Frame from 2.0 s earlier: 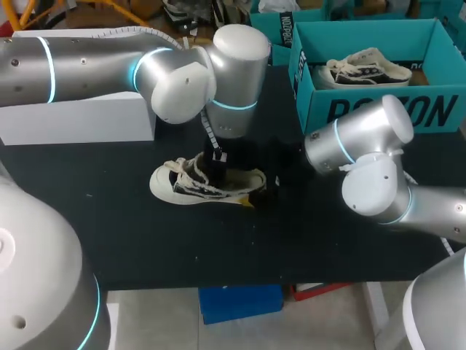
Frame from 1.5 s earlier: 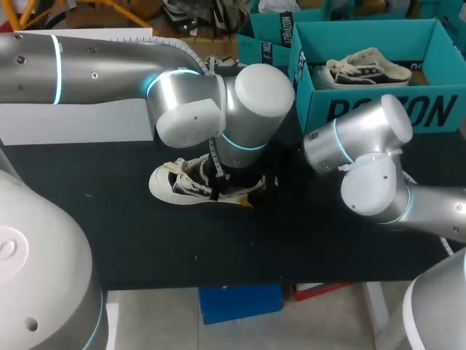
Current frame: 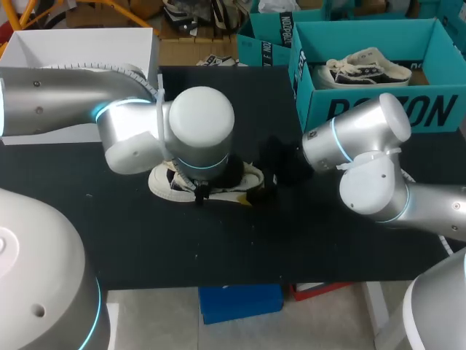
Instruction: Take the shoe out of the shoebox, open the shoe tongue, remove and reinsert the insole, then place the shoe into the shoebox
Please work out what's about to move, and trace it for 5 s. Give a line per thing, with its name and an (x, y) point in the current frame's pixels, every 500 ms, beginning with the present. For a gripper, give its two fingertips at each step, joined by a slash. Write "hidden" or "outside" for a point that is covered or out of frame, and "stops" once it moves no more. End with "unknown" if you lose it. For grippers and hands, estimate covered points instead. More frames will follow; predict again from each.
robot's left gripper: (205, 187)/(204, 187) (208, 191)/(208, 191) (212, 185)/(212, 185) (211, 180)/(211, 180) (211, 176)/(211, 176) (215, 171)/(215, 171) (221, 170)/(221, 170) (220, 168)/(220, 168) (218, 173)/(218, 173) (215, 183)/(215, 183) (215, 192)/(215, 192)

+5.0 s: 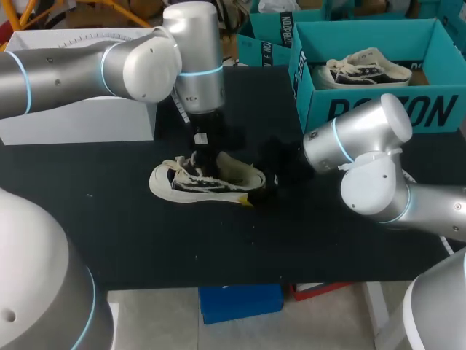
robot's left gripper: (215, 192)/(215, 192) (216, 196)/(216, 196) (219, 192)/(215, 198) (218, 190)/(216, 198) (213, 189)/(211, 197) (212, 183)/(210, 192) (215, 176)/(213, 186) (216, 182)/(215, 184) (217, 185)/(216, 186) (223, 185)/(223, 186) (225, 183)/(225, 183)

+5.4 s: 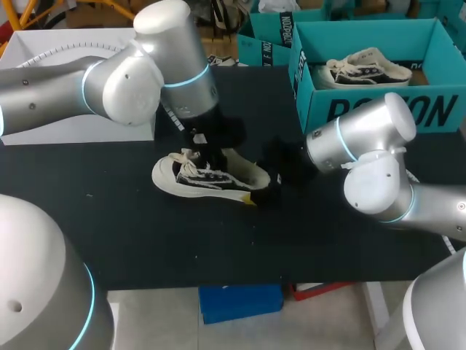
robot's left gripper: (226, 179)/(226, 179) (225, 177)/(224, 177) (224, 172)/(224, 172) (222, 173)/(222, 173) (217, 175)/(217, 176) (228, 179)/(227, 182) (232, 181)/(230, 186) (234, 183)/(232, 189) (241, 184)/(240, 189) (246, 181)/(244, 189) (245, 182)/(243, 191)

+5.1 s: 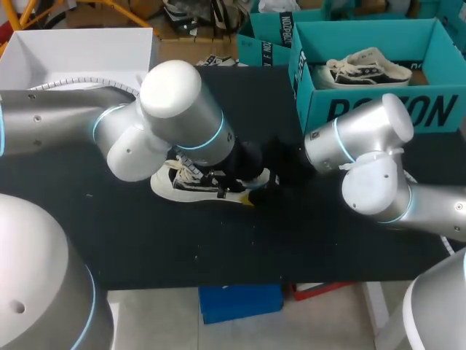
blue-backed insole: (216, 179) (215, 179) (214, 178) (216, 175) (226, 166) (235, 157) (241, 148) (248, 128) (245, 119) (233, 110) (230, 102)
robot's left gripper: (245, 182)/(243, 190) (245, 185)/(245, 186) (237, 188)/(236, 189) (230, 177)/(230, 178) (233, 150)/(233, 151) (232, 144)/(231, 144) (234, 141)/(233, 141) (234, 104)/(233, 105) (230, 91)/(229, 92) (214, 83)/(214, 83) (210, 73)/(210, 74)

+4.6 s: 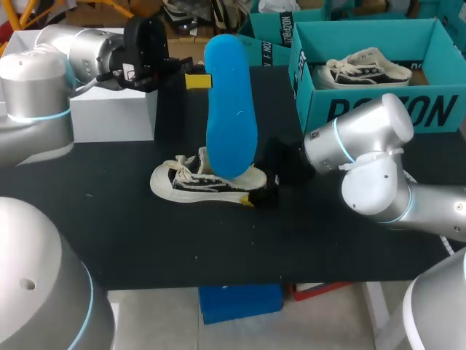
robot's right gripper: (239, 201)/(244, 178) (239, 201)/(244, 178) (243, 202)/(247, 179) (255, 198)/(262, 172) (256, 193)/(260, 166) (250, 191)/(253, 164) (249, 190)/(252, 163) (243, 188)/(247, 160) (248, 188)/(250, 159) (249, 189)/(251, 161) (253, 193)/(254, 166)

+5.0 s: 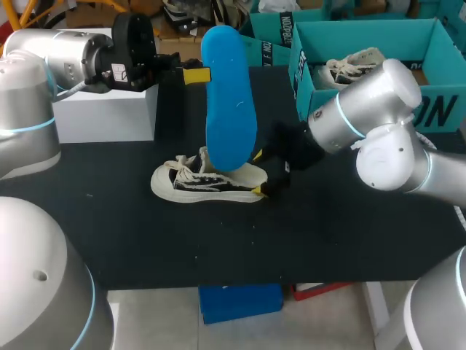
robot's right gripper: (253, 193)/(254, 166) (253, 196)/(255, 169) (252, 198)/(255, 172) (252, 199)/(255, 173) (257, 193)/(261, 167) (251, 178)/(257, 152) (238, 175)/(242, 149) (229, 176)/(233, 151) (222, 176)/(227, 152) (226, 168)/(227, 163) (228, 159)/(228, 159)

